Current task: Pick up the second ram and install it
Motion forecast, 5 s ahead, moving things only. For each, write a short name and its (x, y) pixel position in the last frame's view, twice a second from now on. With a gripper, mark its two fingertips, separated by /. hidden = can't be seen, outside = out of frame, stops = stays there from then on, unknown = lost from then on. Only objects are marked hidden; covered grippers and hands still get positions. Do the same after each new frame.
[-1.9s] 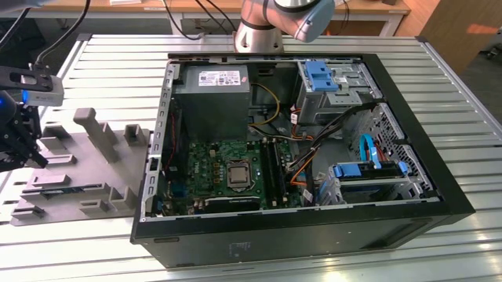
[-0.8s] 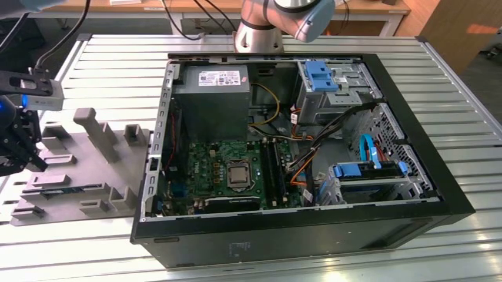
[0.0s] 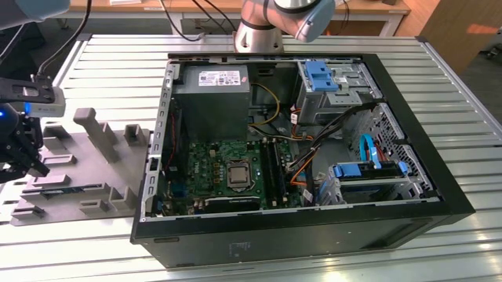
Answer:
black robot gripper: (49, 171)/(45, 176) (51, 172)/(47, 177) (53, 173)/(49, 178) (55, 174)/(51, 179) (56, 175)/(52, 180) (57, 176)/(53, 181) (58, 176)/(54, 182) (59, 177)/(55, 182) (60, 178)/(56, 183) stops

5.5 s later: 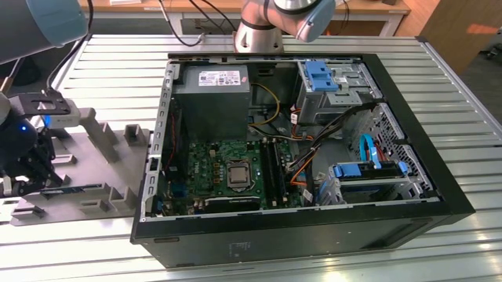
black robot gripper: (63, 181)/(60, 186) (63, 181)/(60, 187) (63, 182)/(60, 188) (63, 182)/(60, 189) (64, 182)/(60, 190) (64, 180)/(60, 192) (64, 177)/(59, 195) stops

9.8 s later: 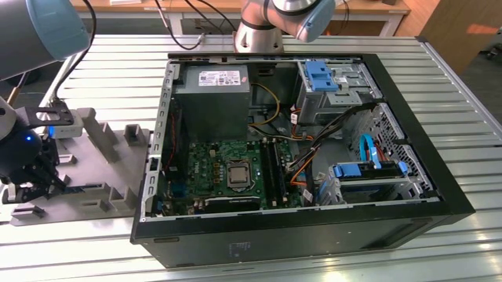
black robot gripper: (66, 186)/(64, 190) (66, 186)/(64, 190) (66, 186)/(64, 190) (66, 186)/(64, 190) (66, 186)/(63, 190) (66, 186)/(63, 190) (65, 185)/(63, 189) (65, 185)/(63, 189) (64, 184)/(61, 187) (62, 181)/(59, 185) (59, 179)/(56, 183)

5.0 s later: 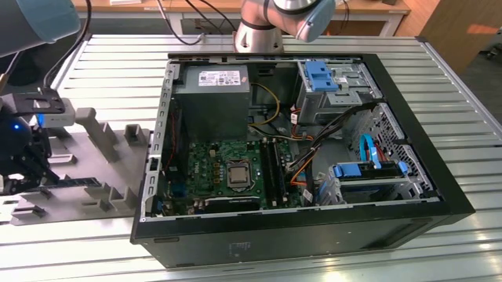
RAM stick: (56, 184) (54, 182) (52, 180) (52, 180) (51, 179) (48, 177) (43, 173) (37, 167) (31, 161) (22, 154) (12, 145)
black robot gripper: (59, 179)/(56, 183) (56, 176)/(54, 180) (55, 175)/(53, 179) (55, 175)/(53, 179) (54, 174)/(52, 178) (52, 172)/(50, 176) (46, 167)/(44, 171) (40, 161)/(38, 165) (33, 155)/(31, 160) (25, 148)/(22, 152) (17, 141)/(14, 146)

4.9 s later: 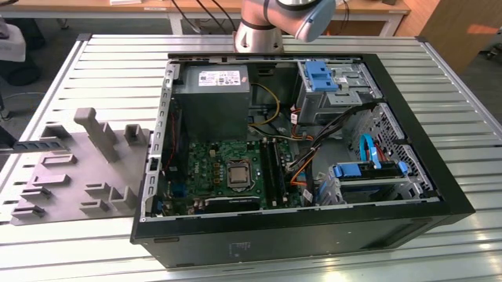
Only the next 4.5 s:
RAM stick: (13, 147) (8, 137) (4, 126) (2, 116) (2, 109) (1, 104) (1, 104) (2, 104) (3, 104) (6, 105)

